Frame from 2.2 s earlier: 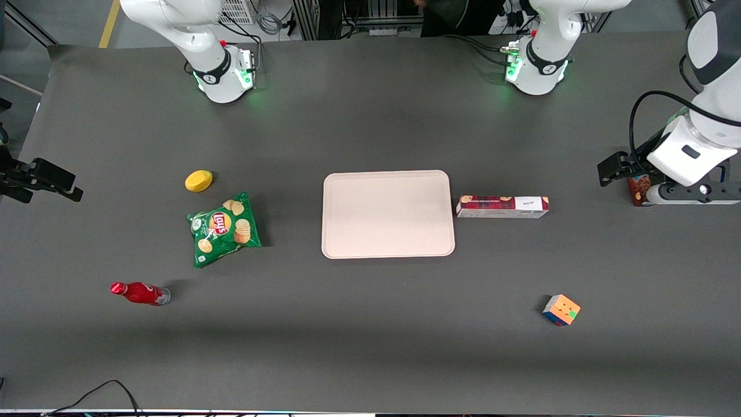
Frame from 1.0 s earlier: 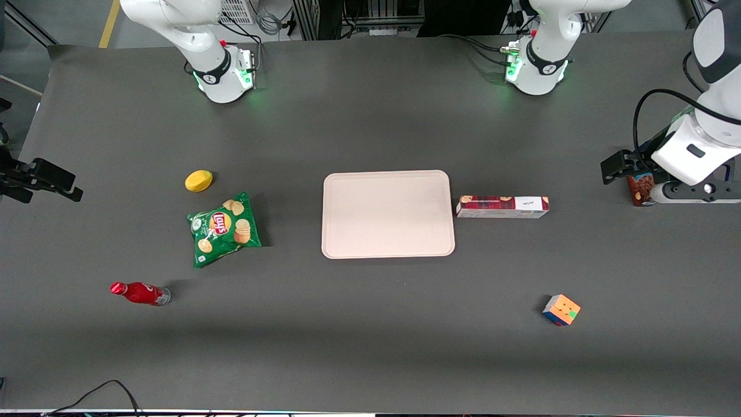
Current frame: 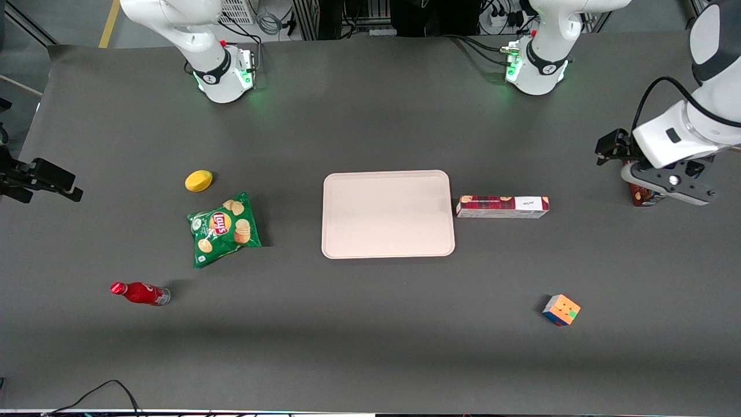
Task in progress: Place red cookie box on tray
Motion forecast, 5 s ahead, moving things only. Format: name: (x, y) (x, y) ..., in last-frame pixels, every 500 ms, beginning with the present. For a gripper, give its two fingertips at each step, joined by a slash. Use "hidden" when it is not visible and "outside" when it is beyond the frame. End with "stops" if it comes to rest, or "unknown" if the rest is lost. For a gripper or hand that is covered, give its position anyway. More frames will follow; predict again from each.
red cookie box: (502, 206) (502, 206) (502, 206) (502, 206) (502, 206) (502, 206) (502, 206) (502, 206) (502, 205) (506, 208) (527, 212)
gripper: (600, 161)/(645, 177) (576, 155)/(606, 188) (549, 169)/(565, 205) (540, 169)/(547, 204) (511, 166)/(515, 197) (505, 176)/(509, 205) (500, 185)/(505, 214) (497, 186)/(502, 215) (495, 189)/(499, 215) (498, 202)/(499, 210) (520, 210)/(522, 219)

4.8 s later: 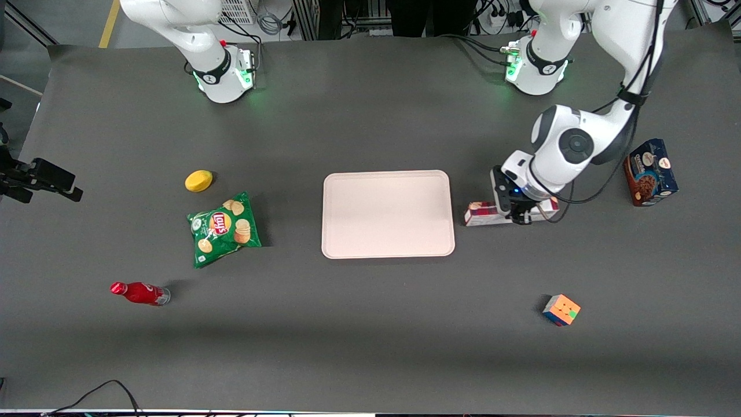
red cookie box: (512, 212) (546, 213) (560, 209) (507, 189) (462, 174) (437, 180) (430, 193) (428, 200) stops
gripper: (506, 208)/(508, 216) (540, 207)/(542, 216) (554, 203)/(559, 213) (497, 182)/(505, 188) (456, 166)/(466, 168) (429, 185)/(438, 184) (426, 196)/(434, 196) (424, 202)/(432, 201) (425, 205)/(433, 204) (419, 205)/(440, 204) (413, 209)/(444, 208)

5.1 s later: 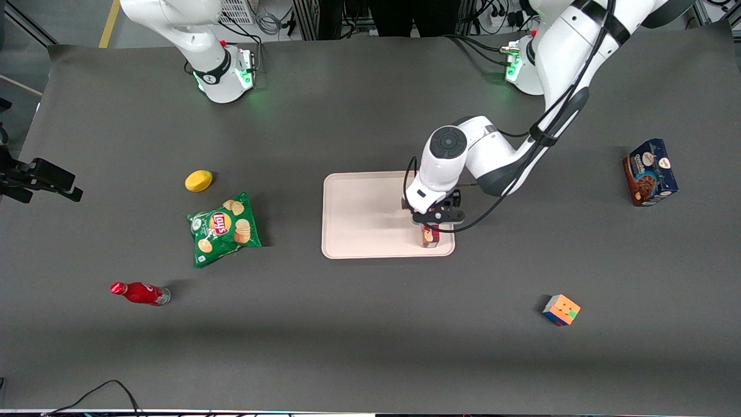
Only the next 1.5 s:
gripper: (413, 210)/(444, 209) (418, 209)/(453, 205) (493, 193)/(541, 191) (602, 169)/(655, 169)

